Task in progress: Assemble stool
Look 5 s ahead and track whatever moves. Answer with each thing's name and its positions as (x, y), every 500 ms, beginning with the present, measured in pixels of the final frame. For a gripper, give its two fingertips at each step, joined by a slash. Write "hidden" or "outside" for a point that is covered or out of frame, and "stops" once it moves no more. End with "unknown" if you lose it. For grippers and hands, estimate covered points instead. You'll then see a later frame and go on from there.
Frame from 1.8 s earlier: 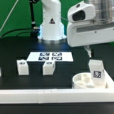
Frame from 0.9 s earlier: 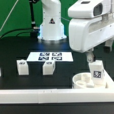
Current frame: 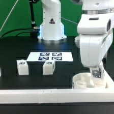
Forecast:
white tagged stool leg: (97, 73) (97, 72) (97, 72) (97, 72) (97, 72) (98, 73) (100, 73) (101, 74) (102, 74) stops
gripper: (97, 73)/(102, 64) (98, 71)/(101, 66) (93, 71)/(102, 67) (91, 70)/(103, 68) (90, 68)/(102, 69) (92, 68)/(101, 70) (102, 68)/(103, 72) (104, 68)/(102, 73) (102, 60)/(109, 68) (99, 60)/outside (92, 63)/outside

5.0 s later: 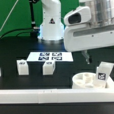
white tagged stool leg: (103, 75) (103, 75) (103, 75) (103, 75) (99, 76) (90, 77) (86, 77) (84, 76) (83, 76) stops
gripper: (92, 63)/outside (94, 66)/(112, 59) (98, 75)/(107, 66) (97, 73)/(104, 69) (92, 75)/(103, 72) (84, 75)/(96, 74) (79, 73)/(90, 75) (75, 72)/(94, 75) (61, 58)/(82, 58) (55, 60)/(76, 59) (41, 62)/(63, 60)

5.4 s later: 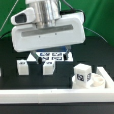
white tagged stool leg: (49, 67) (49, 67) (49, 67) (49, 67) (49, 67) (49, 67) (53, 58) (55, 53) (70, 44) (84, 40) (87, 45)
gripper: (42, 64)/(63, 62) (45, 65)/(64, 62) (39, 62)/(58, 61) (39, 64)/(56, 64) (41, 67)/(57, 67) (45, 67)/(53, 67) (45, 66)/(54, 66) (50, 56)/(58, 56) (73, 41)/(83, 40) (78, 37)/(88, 36) (92, 42)/(103, 40)

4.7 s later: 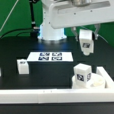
white tagged stool leg: (83, 76) (83, 76) (83, 76) (83, 76) (83, 76) (83, 76) (83, 76) (83, 75) (81, 75) stops
white tagged stool leg: (86, 42) (87, 47) (88, 52) (91, 55) (96, 57) (99, 61) (99, 65) (99, 68) (96, 69) (94, 69) (94, 69)
round white stool seat: (89, 83) (89, 83) (89, 83) (89, 83) (89, 83) (89, 83) (89, 83) (89, 83) (86, 83) stops
gripper: (82, 40)/(93, 39) (96, 41)/(108, 39) (83, 48)/(94, 47) (87, 52)/(98, 50) (92, 54)/(103, 52) (94, 57)/(106, 55) (94, 61)/(105, 59) (93, 65)/(104, 63) (91, 66)/(102, 64) (86, 66)/(105, 64) (85, 67)/(107, 64)

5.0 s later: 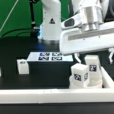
gripper: (85, 67)/(107, 64) (84, 59)/(106, 56) (84, 57)/(106, 54) (78, 56)/(100, 53) (89, 55)/(111, 53) (95, 55)/outside (97, 58)/outside (96, 59)/(107, 54) (95, 61)/(104, 55) (95, 64)/(102, 61) (93, 64)/(102, 62)

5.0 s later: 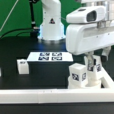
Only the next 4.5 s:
white tagged stool leg: (78, 75) (83, 75) (83, 75) (81, 74) (80, 74) (79, 73) (78, 74) stops
white tagged stool leg: (94, 69) (100, 69) (101, 69) (102, 70) (104, 72) (104, 72) (103, 73) stops
round white stool seat: (85, 83) (89, 83) stops
gripper: (93, 64)/(102, 62) (96, 65)/(108, 64) (95, 64)/(107, 65) (97, 65)/(104, 67) (98, 64)/(102, 67) (102, 66)/(99, 69) (104, 64)/(98, 70) (102, 58)/(109, 62) (95, 59)/outside (95, 60)/outside

